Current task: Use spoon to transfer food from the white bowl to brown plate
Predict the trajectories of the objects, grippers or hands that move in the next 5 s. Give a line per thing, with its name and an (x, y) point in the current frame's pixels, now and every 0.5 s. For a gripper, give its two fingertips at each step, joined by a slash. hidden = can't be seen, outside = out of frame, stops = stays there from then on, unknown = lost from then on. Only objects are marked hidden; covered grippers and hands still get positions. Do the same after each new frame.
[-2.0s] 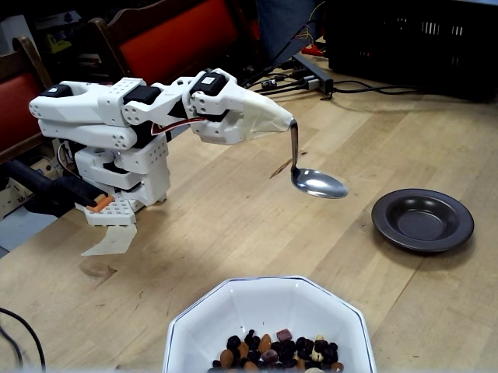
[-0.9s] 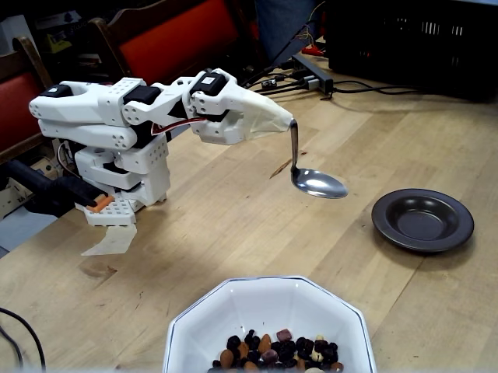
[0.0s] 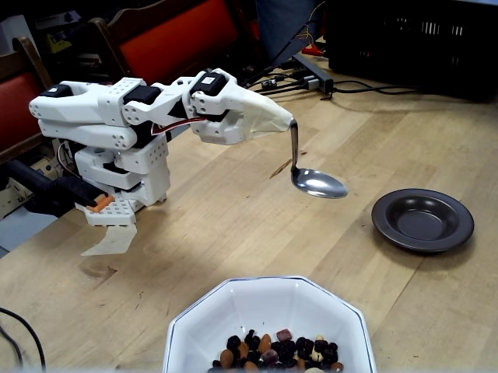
bent metal spoon: (310, 171) (310, 171) (310, 171) (310, 171) (310, 171) (310, 166) (310, 144) (291, 112) (305, 84) (337, 80) (345, 90)
white taped gripper: (293, 119)/(289, 127) (293, 119)/(289, 127) (293, 119)/(289, 127) (293, 119)/(289, 127) (293, 119)/(289, 127) (292, 114)/(289, 123) (287, 90)/(285, 99) (272, 54)/(269, 64) (289, 19)/(286, 30) (315, 17)/(313, 28) (317, 34)/(315, 45)

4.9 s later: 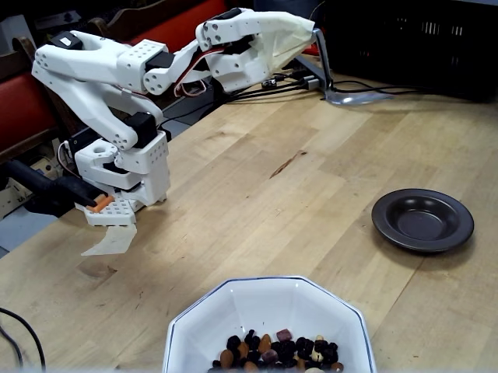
bent metal spoon: (342, 83) (358, 118) (313, 220) (228, 300) (186, 322) (188, 316) (204, 316) (197, 333) (204, 343) (208, 348) (211, 349)
white taped gripper: (314, 26)/(313, 37) (327, 63)/(324, 74) (295, 152)/(290, 162) (223, 224)/(217, 232) (189, 244)/(183, 251) (205, 240)/(198, 246) (230, 242)/(221, 247) (231, 273)/(223, 277) (238, 289)/(230, 293) (244, 296)/(236, 300) (249, 296)/(240, 299)

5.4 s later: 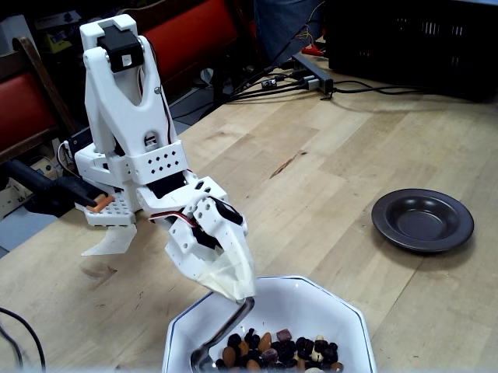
bent metal spoon: (212, 350) (232, 347) (251, 343) (267, 340) (278, 336) (284, 333) (307, 313) (316, 290) (321, 267) (323, 259) (315, 243)
long brown almond: (254, 368) (269, 364) (284, 360) (295, 355) (302, 350) (304, 351) (326, 328) (338, 304) (347, 281) (351, 274) (343, 259)
brown almond: hidden hidden (275, 367) (283, 366) (294, 364) (296, 364) (319, 340) (330, 314) (336, 290) (339, 283) (330, 267)
pink dried fruit cube: hidden hidden (271, 354) (274, 349) (279, 343) (285, 341) (306, 322) (316, 300) (322, 279) (324, 272) (316, 255)
small cluster of dark raisins: (254, 357) (264, 354) (274, 352) (282, 349) (288, 348) (292, 347) (314, 326) (324, 302) (330, 279) (333, 270) (324, 253)
dark raisin: (321, 346) (321, 345) (321, 345) (324, 340) (328, 335) (331, 333) (347, 311) (350, 305) stops
white taped gripper: (253, 295)/(244, 299) (267, 291)/(259, 295) (282, 287)/(273, 291) (292, 281)/(283, 285) (296, 275)/(288, 280) (295, 274)/(287, 280) (302, 249)/(295, 256) (303, 224)/(297, 232) (302, 200)/(297, 209) (305, 190)/(299, 200) (301, 174)/(295, 183)

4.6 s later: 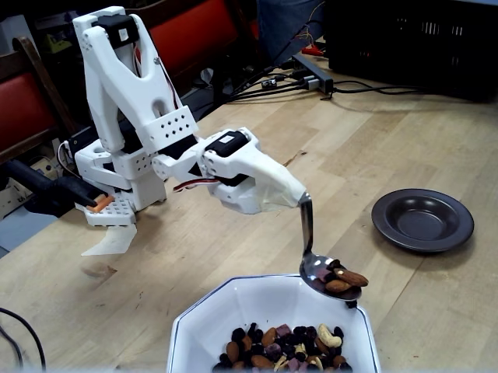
bent metal spoon: (323, 262) (314, 239) (365, 173) (371, 163) (377, 153) (383, 160) (391, 172) (413, 172) (420, 172) (424, 172) (428, 169)
long brown almond: (351, 277) (341, 255) (392, 183) (395, 171) (397, 159) (405, 166) (426, 218) (431, 230) stops
brown almond: (338, 286) (328, 262) (382, 191) (387, 179) (392, 166) (398, 173) (407, 186) (432, 186) (442, 184) (434, 209) (431, 215)
pink dried fruit cube: (324, 275) (314, 250) (363, 186) (368, 174) (373, 163) (380, 170) (390, 183) (413, 184) (422, 185) (418, 207) (415, 215)
small cluster of dark raisins: (332, 272) (322, 248) (372, 183) (376, 172) (380, 161) (387, 167) (396, 180) (420, 181) (427, 182) (412, 214) (407, 223)
white taped gripper: (306, 192)/(300, 202) (300, 169)/(293, 179) (348, 114)/(344, 124) (357, 109)/(354, 117) (367, 103)/(364, 111) (373, 112)/(371, 120) (383, 124)/(381, 132) (404, 121)/(402, 129) (409, 120)/(407, 127) stops

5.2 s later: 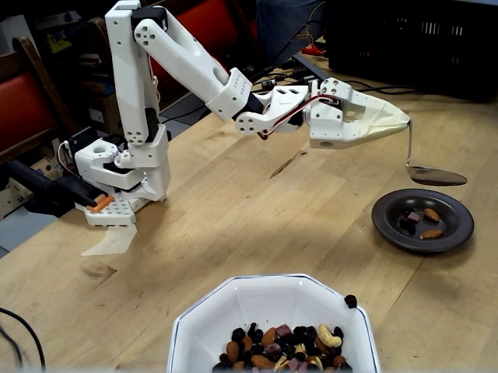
bent metal spoon: (430, 167) (428, 155) (426, 143) (428, 149) (404, 170) (365, 185) (346, 168) (320, 210) (313, 210) (321, 181) (334, 163)
white taped gripper: (410, 117)/(408, 124) (410, 105)/(408, 112) (409, 92)/(408, 100) (409, 95)/(406, 104) (386, 114)/(383, 123) (352, 128)/(348, 137) (333, 110)/(329, 119) (319, 155)/(314, 163) (301, 154)/(296, 162) (302, 125)/(299, 135) (314, 111)/(310, 121)

